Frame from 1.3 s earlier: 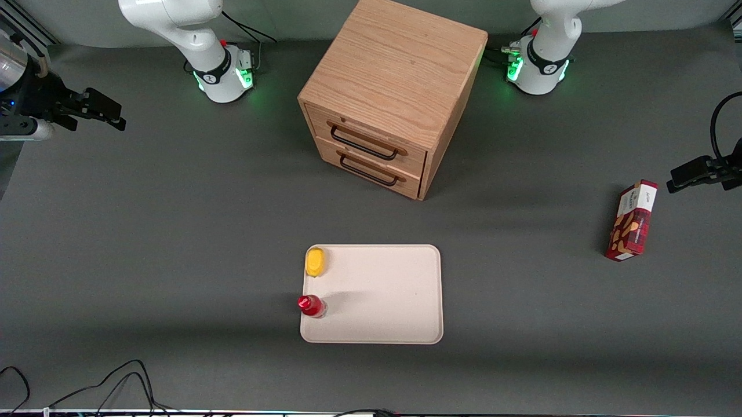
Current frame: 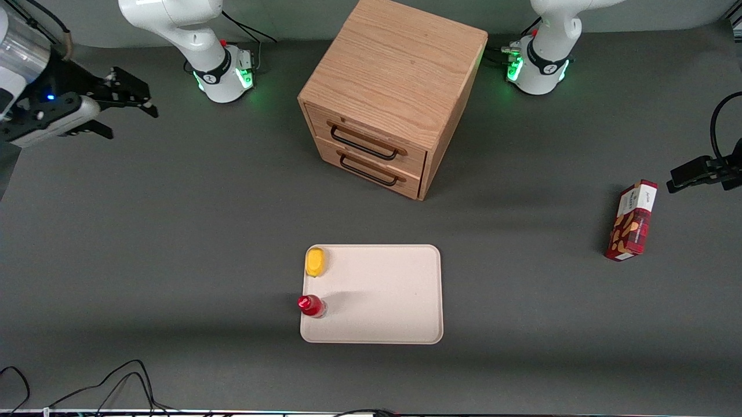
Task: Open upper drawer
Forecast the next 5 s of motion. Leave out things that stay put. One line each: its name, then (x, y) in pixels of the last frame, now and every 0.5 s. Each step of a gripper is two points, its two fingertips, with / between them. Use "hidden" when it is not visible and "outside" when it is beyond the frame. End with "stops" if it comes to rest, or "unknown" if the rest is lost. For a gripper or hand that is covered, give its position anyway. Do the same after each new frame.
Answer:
wooden upper drawer with black handle: (385, 102) (385, 102) (385, 102) (385, 102) (385, 102) (383, 107) (379, 115) (372, 129) (364, 144) (358, 156) (356, 159)
gripper: (116, 134)/(157, 114) (224, 148)/(249, 113) (301, 160)/(318, 125) (337, 165)/(352, 132) (349, 170)/(364, 138) (351, 175)/(367, 145) (349, 187)/(365, 158) (331, 212)/(349, 184) (320, 225)/(339, 198) (315, 233)/(333, 206) (309, 234)/(328, 206)

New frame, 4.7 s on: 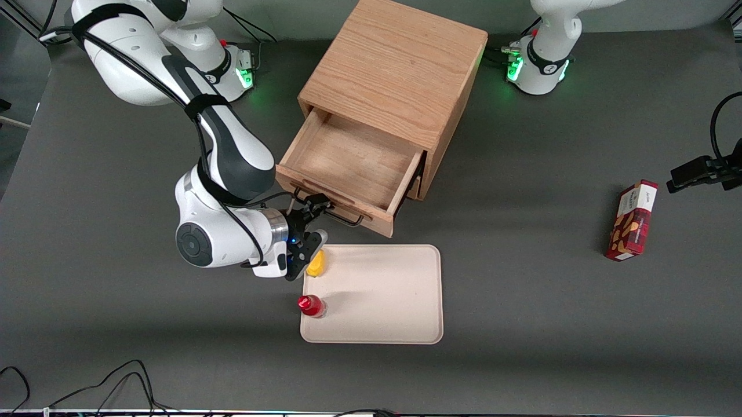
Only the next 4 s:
wooden upper drawer with black handle: (357, 158) (355, 160) (350, 169) (346, 179) stops
gripper: (313, 234)/(332, 207) (305, 235)/(324, 207) (299, 247)/(320, 218) (293, 264)/(314, 236) (290, 269)/(312, 241) (220, 263)/(251, 229) (118, 184)/(167, 158) (71, 108)/(119, 97) (105, 98)/(146, 94)

